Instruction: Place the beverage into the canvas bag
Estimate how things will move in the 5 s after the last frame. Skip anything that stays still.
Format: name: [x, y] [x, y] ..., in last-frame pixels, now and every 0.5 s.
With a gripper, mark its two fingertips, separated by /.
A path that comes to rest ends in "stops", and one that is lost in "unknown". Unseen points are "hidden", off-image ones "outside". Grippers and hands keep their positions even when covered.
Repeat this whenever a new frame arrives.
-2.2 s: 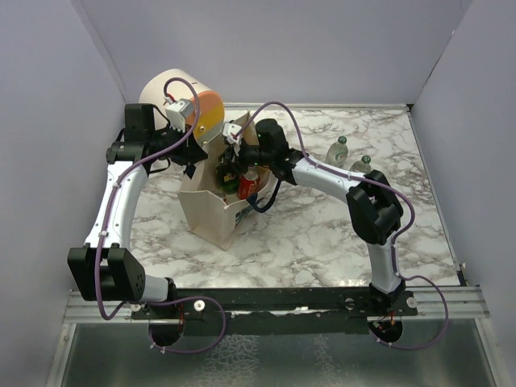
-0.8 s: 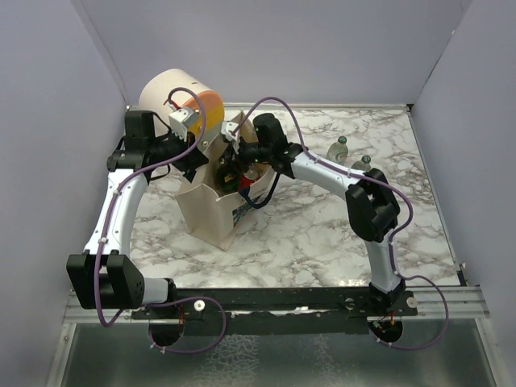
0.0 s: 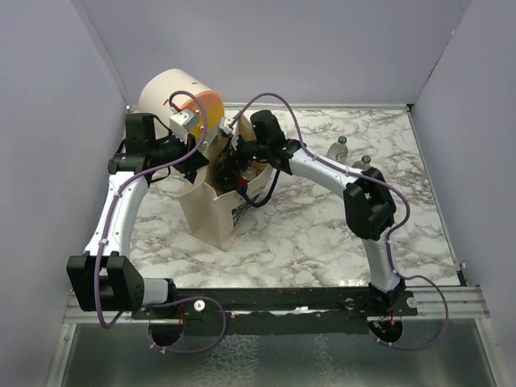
left gripper: [199, 168]/[194, 171] [199, 168]/[194, 171] [200, 168]/[194, 171] [206, 155]/[196, 163] [212, 142]/[198, 155] [213, 138]/[197, 153] [211, 141]/[196, 157] [209, 143]/[194, 160] [210, 143]/[195, 160] [211, 140]/[196, 158] [213, 140]/[197, 157]
right gripper: [222, 155]/[229, 162] [222, 151]/[231, 163] [226, 140]/[239, 160] [268, 136]/[279, 153] [311, 132]/[320, 146] [331, 133]/[339, 146] [332, 138]/[339, 151] [333, 143]/[339, 157] [333, 144]/[339, 156] stops

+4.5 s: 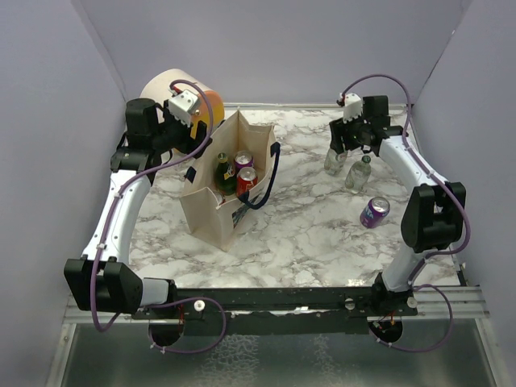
clear glass bottle: [336, 156] [336, 156] [336, 156] [337, 158] [334, 153] [322, 130] [300, 117] [273, 130] [252, 141] [254, 147] [255, 151]
left gripper: [211, 140]/[196, 158] [213, 139]/[198, 157] [220, 136]/[205, 153] [229, 136]/[213, 152] [242, 147]/[225, 160] [255, 174]/[239, 183] [257, 195]/[243, 202] [254, 202]/[244, 207] stops
right gripper: [333, 142]/[339, 153] [334, 142]/[339, 152] [335, 142]/[340, 151] [335, 143]/[341, 150] [333, 137]/[339, 144] [322, 114]/[330, 123] [300, 100]/[310, 109] [270, 114]/[280, 121] [245, 127]/[257, 133] [247, 136]/[259, 141] [249, 139]/[260, 143]

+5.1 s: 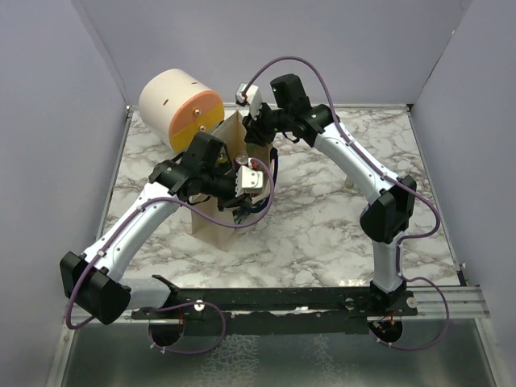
clear glass bottle: [256, 151] [257, 154] [258, 157] [258, 160] [258, 163] [258, 165] stops
left gripper: [253, 205]/[245, 210] [253, 204]/[245, 209] [253, 203]/[245, 208] [253, 202]/[245, 207] [252, 203]/[244, 207] [249, 207]/[241, 212] [247, 210]/[239, 215] [246, 210]/[238, 215] [244, 207]/[236, 212] [243, 204]/[235, 209] [242, 204]/[234, 208]
right gripper: [249, 139]/[260, 143] [250, 143]/[261, 147] [252, 148]/[262, 151] [251, 150]/[262, 153] [250, 151]/[260, 156] [248, 154]/[259, 159] [248, 157]/[259, 162] stops

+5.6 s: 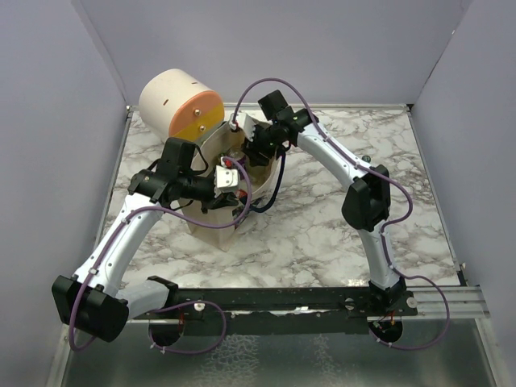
left gripper: [240, 202]/[233, 207] [240, 202]/[233, 207] [239, 205]/[232, 210] [238, 206]/[225, 212] [233, 196]/[212, 207] [225, 181]/[208, 193] [225, 181]/[208, 193] [233, 185]/[215, 197] [251, 193]/[231, 203] [257, 185]/[239, 194] [263, 177]/[246, 184]
right gripper: [249, 159]/[260, 164] [247, 161]/[261, 169] [246, 159]/[262, 169] [246, 153]/[263, 163] [246, 145]/[264, 152] [245, 145]/[263, 152] [243, 153]/[260, 160] [243, 157]/[259, 164] [245, 157]/[259, 164] stops

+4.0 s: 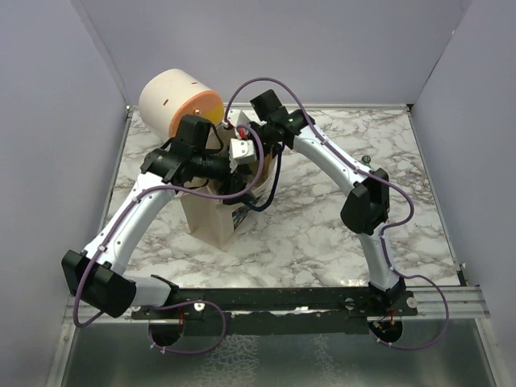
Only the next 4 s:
left gripper: [252, 193]/[231, 203] [257, 185]/[239, 194] [263, 177]/[246, 184] [263, 184]/[240, 189] [260, 185]/[237, 188] [257, 185]/[235, 187] [256, 191]/[234, 192] [254, 193]/[232, 197] [248, 182]/[225, 190]
right gripper: [245, 157]/[259, 164] [247, 157]/[260, 164] [249, 157]/[260, 164] [251, 157]/[261, 164] [252, 157]/[263, 164] [253, 158]/[264, 164] [255, 158]/[265, 164] [256, 160]/[266, 166] [255, 156]/[268, 162]

